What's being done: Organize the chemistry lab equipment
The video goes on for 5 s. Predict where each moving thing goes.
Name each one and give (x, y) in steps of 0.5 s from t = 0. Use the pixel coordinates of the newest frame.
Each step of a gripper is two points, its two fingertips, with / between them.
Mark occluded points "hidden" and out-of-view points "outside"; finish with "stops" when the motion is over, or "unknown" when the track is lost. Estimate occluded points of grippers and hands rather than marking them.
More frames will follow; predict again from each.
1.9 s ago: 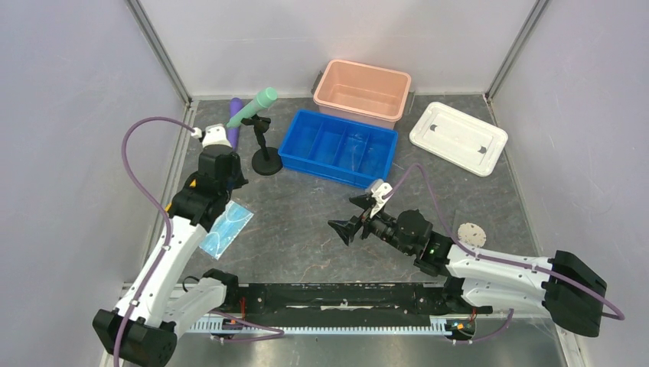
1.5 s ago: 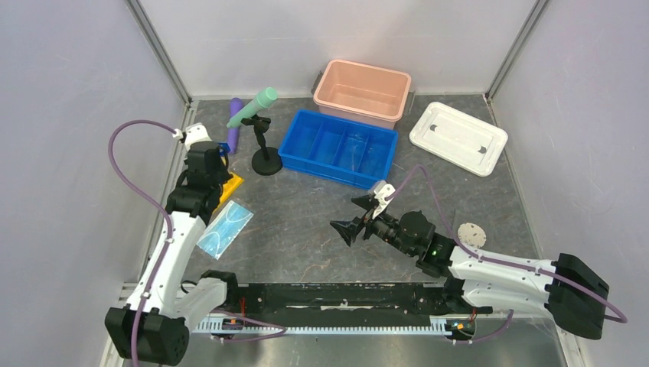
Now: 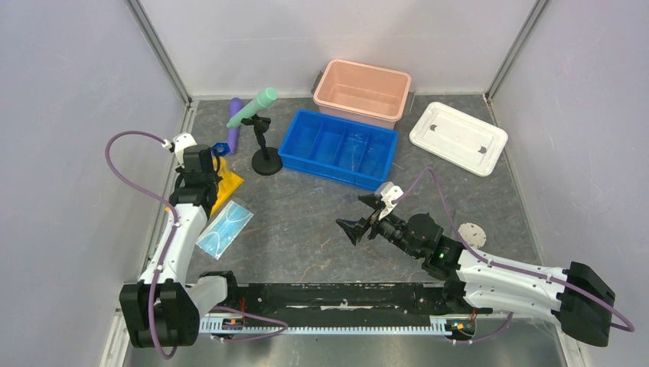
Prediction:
wire gauze with white disc: (472, 235) (472, 235) (472, 235) (472, 235) hidden (472, 236) (473, 237) (475, 238) (467, 219) hidden hidden
robot's left gripper: (202, 176)/(204, 175) (205, 180)/(208, 178) (204, 181)/(216, 174) (251, 171)/(263, 168) (292, 199)/(302, 202) (287, 202)/(300, 207) (283, 206)/(297, 212) (280, 205)/(295, 211) (278, 204)/(293, 210) (278, 200)/(295, 207) (284, 184)/(300, 190)
robot's right gripper: (337, 219)/(357, 197) (337, 218)/(357, 197) (345, 212)/(369, 197) (362, 201)/(391, 198) (417, 206)/(445, 216) (447, 218)/(466, 225) (452, 224)/(465, 227) (462, 223)/(462, 223) (460, 207)/(460, 207) (454, 172)/(454, 172) (424, 122)/(424, 122)

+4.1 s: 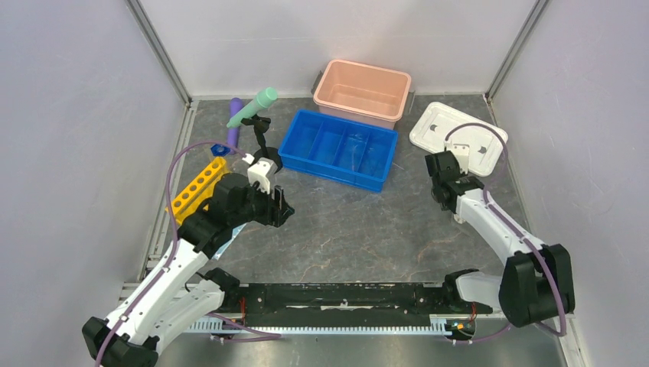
wire gauze with white disc: (464, 213) hidden (391, 94) (384, 86) (375, 84) (363, 100) (358, 105) stops
light blue face mask: (225, 229) (225, 229) (225, 229) (225, 229) (225, 229) (225, 229) (225, 229) (225, 229) (225, 229) (226, 230) (246, 232)
robot's left gripper: (278, 203)/(293, 210) (281, 192)/(297, 199) (283, 187)/(300, 194) (283, 187)/(300, 194) (276, 185)/(294, 191) (271, 185)/(290, 190) (269, 189)/(289, 194) (253, 199)/(274, 197) (230, 220)/(247, 208) (240, 223)/(253, 212) (254, 224)/(266, 213)
robot's right gripper: (456, 196)/(456, 196) (452, 162)/(452, 162) (410, 111)/(410, 111) (389, 93)/(389, 93) (377, 90)/(377, 90) (370, 97)/(372, 92) (381, 101)/(390, 94) (383, 164)/(392, 160) (382, 170)/(392, 166) (379, 174)/(388, 170) (378, 176)/(387, 172)

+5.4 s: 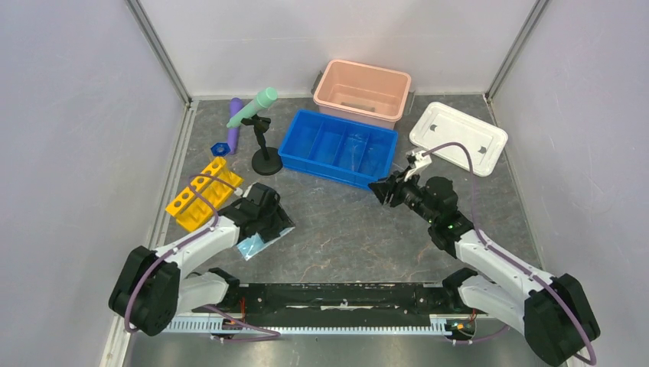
light blue face mask: (264, 233) (265, 233) (265, 233) (264, 233) (263, 233) (264, 232) (271, 224) (306, 176) (341, 128) (373, 87) (367, 84)
robot's left gripper: (279, 233)/(292, 224) (254, 221)/(266, 209) (238, 237)/(238, 237) (238, 243)/(238, 243) (239, 243)/(239, 243) (239, 242)/(239, 242) (240, 241)/(240, 241) (246, 220)/(253, 211) (268, 208)/(284, 194) (280, 199)/(297, 195) (280, 200)/(297, 196)
robot's right gripper: (369, 184)/(377, 180) (333, 212)/(343, 206) (294, 213)/(306, 206) (286, 220)/(297, 213) (280, 222)/(290, 217) (284, 220)/(289, 218) (290, 216)/(291, 216) (310, 198)/(310, 198) (348, 138)/(348, 138) (380, 76)/(380, 76) (375, 73)/(375, 73)

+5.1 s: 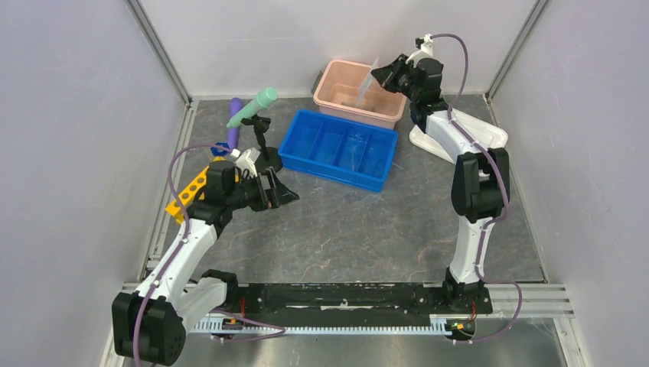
light blue face mask: (366, 83) (364, 90) (372, 101) (377, 107) stops
white plastic lid: (458, 138) (458, 138) (458, 138) (458, 138) (458, 138) (458, 138) (460, 140) (462, 143) (463, 145) (467, 153) (452, 164)
robot's left gripper: (280, 200)/(297, 196) (280, 200)/(297, 196) (277, 200)/(295, 196) (282, 197)/(298, 194) (290, 203)/(305, 204) (284, 201)/(301, 205) (280, 200)/(299, 203) (280, 200)/(299, 203) (275, 198)/(296, 198) (279, 200)/(297, 203) (293, 205)/(309, 209)
robot's right gripper: (375, 71)/(375, 71) (371, 81)/(371, 81) (383, 88)/(394, 92) (405, 89)/(419, 90) (429, 143)/(443, 137) (441, 158)/(448, 152) (443, 161)/(448, 155) (443, 158)/(443, 158) (440, 155)/(440, 155) (448, 153)/(448, 153) (437, 166)/(437, 166)

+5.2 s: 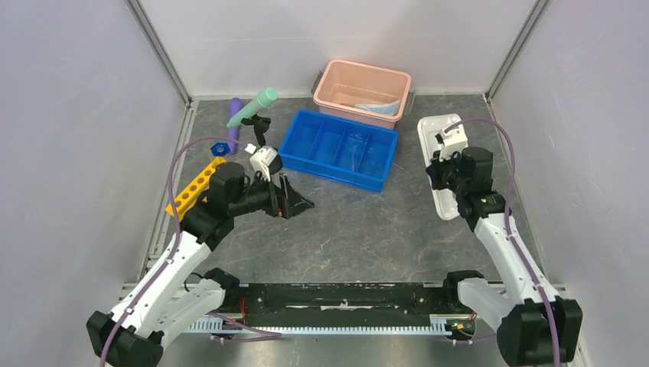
white plastic lid: (447, 167) (420, 164) (404, 174) (396, 209) (399, 214) (402, 219) (400, 218) (382, 208) (356, 189) (342, 181) (340, 183)
robot's left gripper: (297, 199)/(313, 203) (301, 174)/(317, 180) (305, 150)/(319, 178) (322, 150)/(327, 184) (361, 175)/(354, 207) (373, 198)/(365, 219) (361, 210)/(360, 215) (352, 209)/(353, 213) (339, 183)/(342, 186) (312, 172)/(315, 174) (313, 177)/(316, 178)
robot's right gripper: (428, 168)/(428, 168) (408, 170)/(408, 170) (399, 185)/(399, 185) (393, 216)/(393, 216) (387, 227)/(387, 227) (389, 227)/(389, 227) (389, 218)/(391, 215) (389, 183)/(405, 164) (381, 158)/(398, 133) (386, 159)/(397, 132) (379, 171)/(380, 148)

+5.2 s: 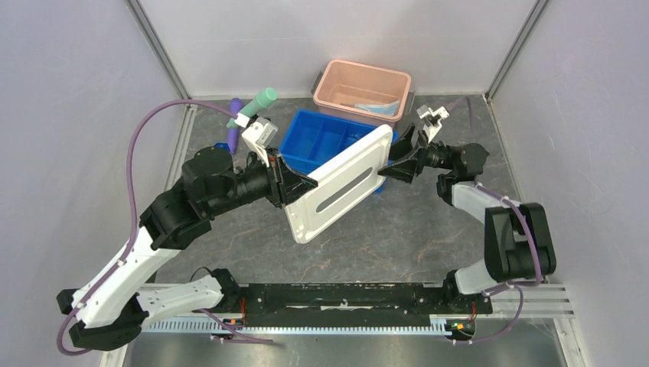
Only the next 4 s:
white plastic lid: (339, 183) (340, 182) (354, 145) (371, 104) (383, 77) (375, 72) (359, 78) stops
robot's left gripper: (314, 179)/(317, 181) (310, 173)/(313, 175) (284, 153)/(303, 157) (273, 156)/(298, 161) (274, 163)/(304, 174) (282, 180)/(307, 199) (268, 172)/(296, 190) stops
robot's right gripper: (379, 170)/(376, 155) (378, 169)/(377, 167) (382, 153)/(382, 152) (418, 108)/(417, 108) (429, 84)/(428, 84) (401, 84)/(401, 85) (387, 82)/(387, 83) (387, 85)/(387, 87) (395, 84)/(395, 86)

